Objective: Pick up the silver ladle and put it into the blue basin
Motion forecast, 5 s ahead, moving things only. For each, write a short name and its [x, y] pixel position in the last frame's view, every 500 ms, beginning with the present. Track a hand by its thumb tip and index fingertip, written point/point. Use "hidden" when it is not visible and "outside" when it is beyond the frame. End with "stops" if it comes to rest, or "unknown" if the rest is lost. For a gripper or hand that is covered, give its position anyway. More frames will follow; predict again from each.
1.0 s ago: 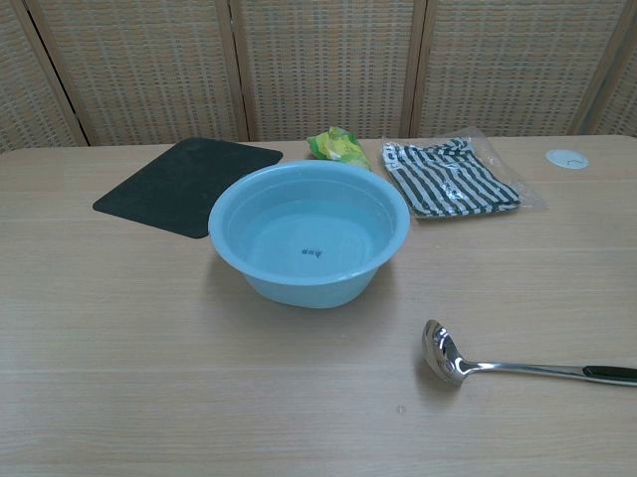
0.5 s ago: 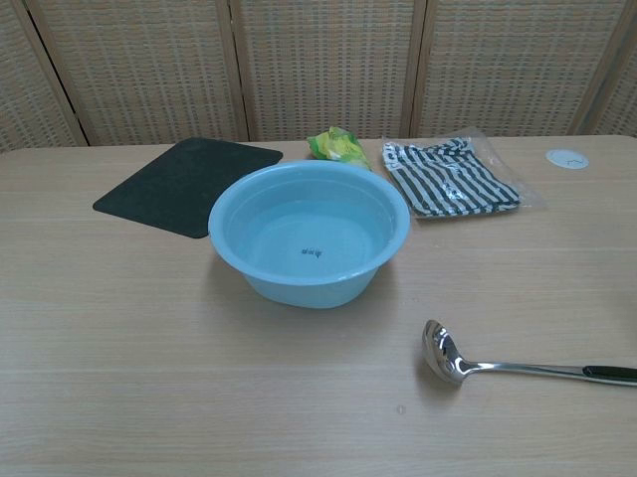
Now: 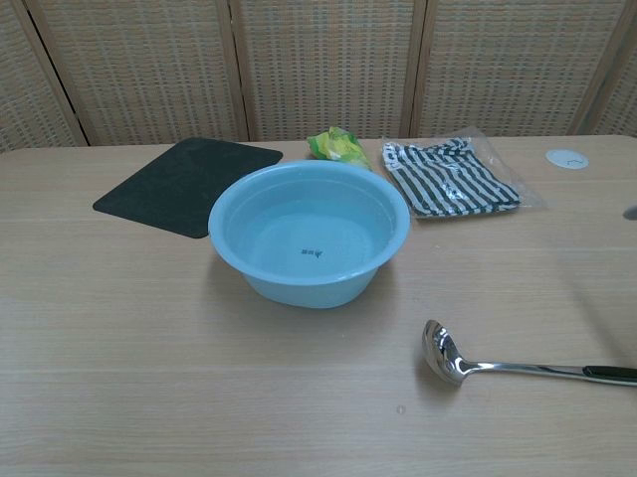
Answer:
silver ladle: [527, 366] [527, 366] [527, 366] [527, 366] [527, 366] [528, 365] [532, 359] [544, 347] [559, 303] [577, 257] [500, 185]
five-fingered robot hand: [635, 283]/[626, 214] [612, 392]/[579, 331] [594, 382]/[576, 343] [590, 380]/[578, 353] [598, 385]/[584, 364] [596, 383]/[586, 365] [598, 382]/[590, 363] [623, 357]/[613, 339] [635, 312]/[629, 297] outside [554, 136]/[538, 123]

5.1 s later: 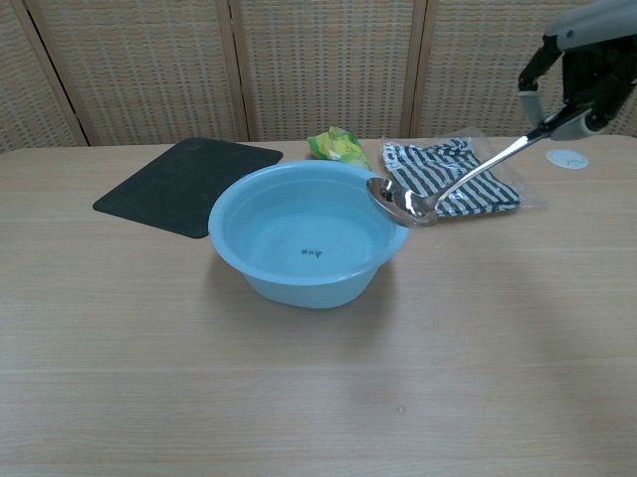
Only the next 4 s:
silver ladle: [480, 170] [390, 170] [378, 171] [364, 169] [366, 182] [367, 220] [385, 218] [391, 187] [382, 165]
five-fingered robot hand: [554, 136]/[538, 123] [447, 140]/[435, 132] [430, 135]/[420, 123] [401, 135]/[391, 123] [388, 157]/[379, 147] [401, 199]/[391, 188] [423, 192]/[412, 182] [440, 163]/[429, 151] [434, 141]/[423, 131]

